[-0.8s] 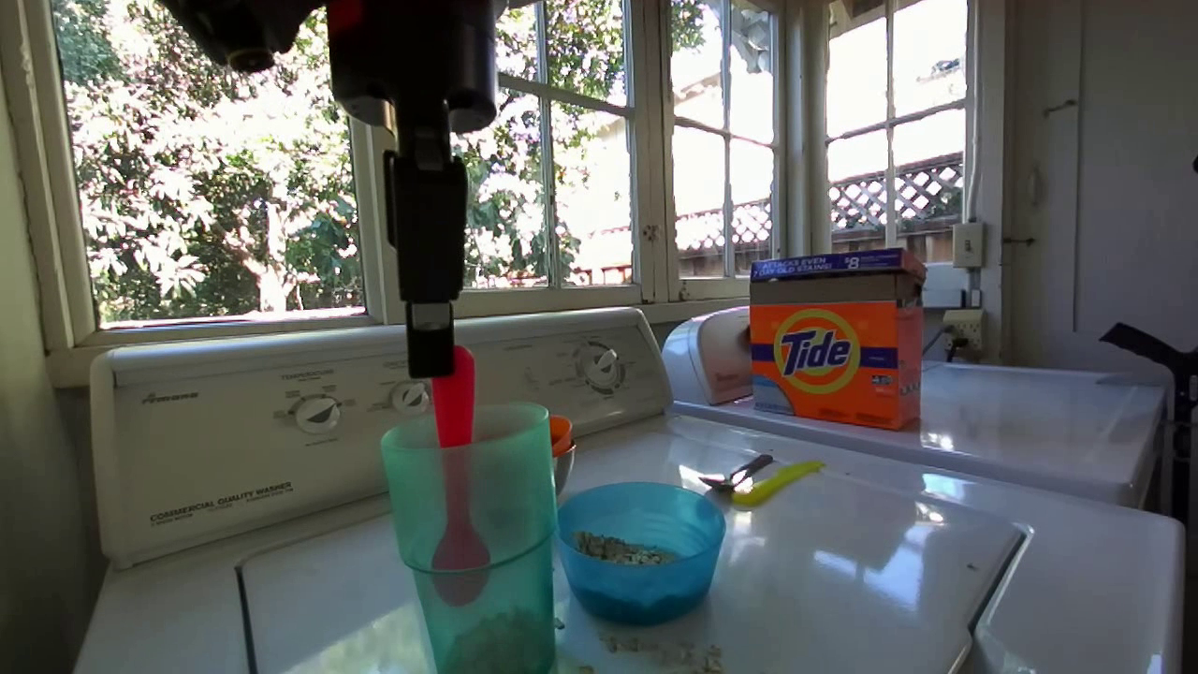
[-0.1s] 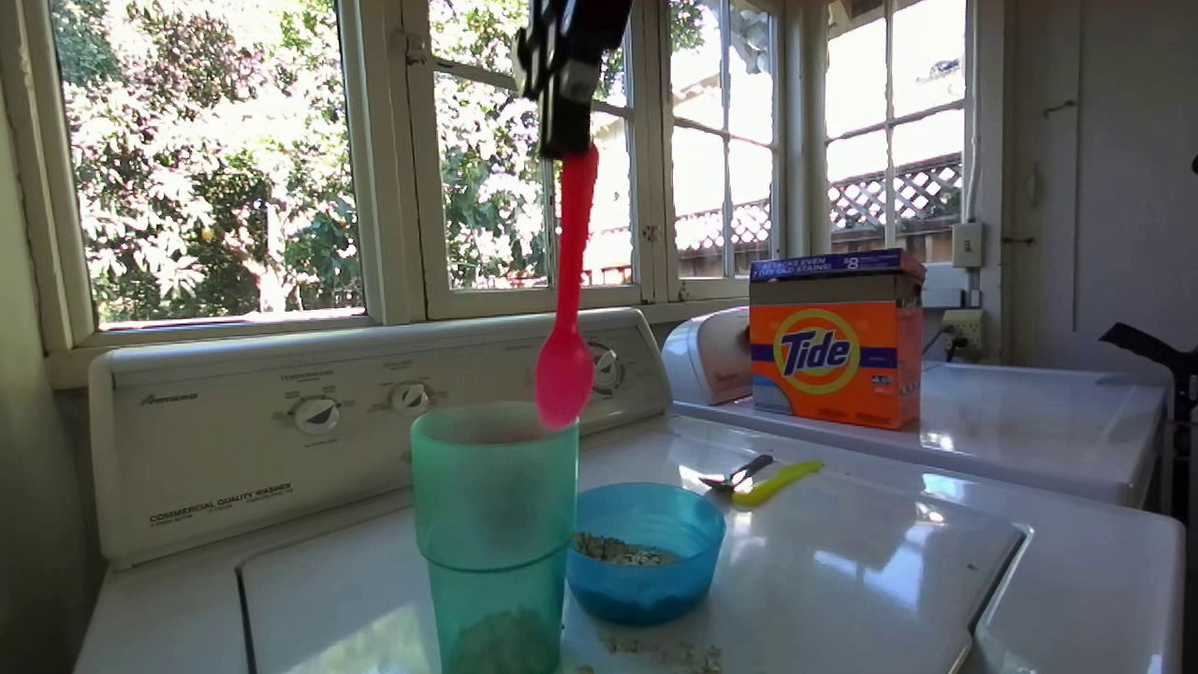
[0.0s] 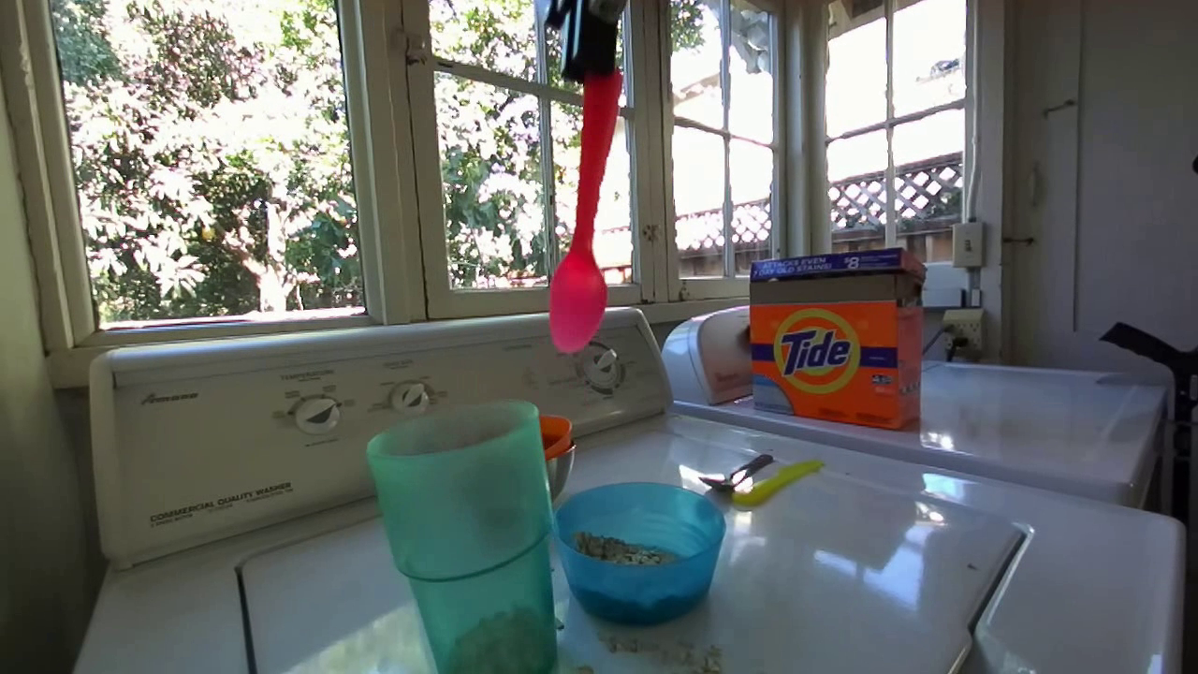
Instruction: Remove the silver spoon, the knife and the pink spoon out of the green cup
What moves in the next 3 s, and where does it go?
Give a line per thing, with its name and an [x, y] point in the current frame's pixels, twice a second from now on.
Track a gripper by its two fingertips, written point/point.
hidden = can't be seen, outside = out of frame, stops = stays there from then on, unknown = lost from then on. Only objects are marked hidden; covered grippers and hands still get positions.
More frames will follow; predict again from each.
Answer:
pink spoon: [588, 217] [639, 191] [690, 266] [740, 349] [760, 420] [773, 482] [788, 507]
yellow-green knife: [777, 481] [777, 481] [777, 481] [777, 481] [811, 505] [845, 531] [841, 534]
silver spoon: [737, 474] [737, 474] [737, 474] [737, 474] [746, 483] [754, 492] [752, 492]
gripper: [595, 79]/[585, 89] [653, 79]/[646, 83] [623, 334]/[621, 329] [732, 326]/[731, 321] [711, 405]/[710, 399] [688, 482]/[687, 470] [664, 487]/[665, 448]

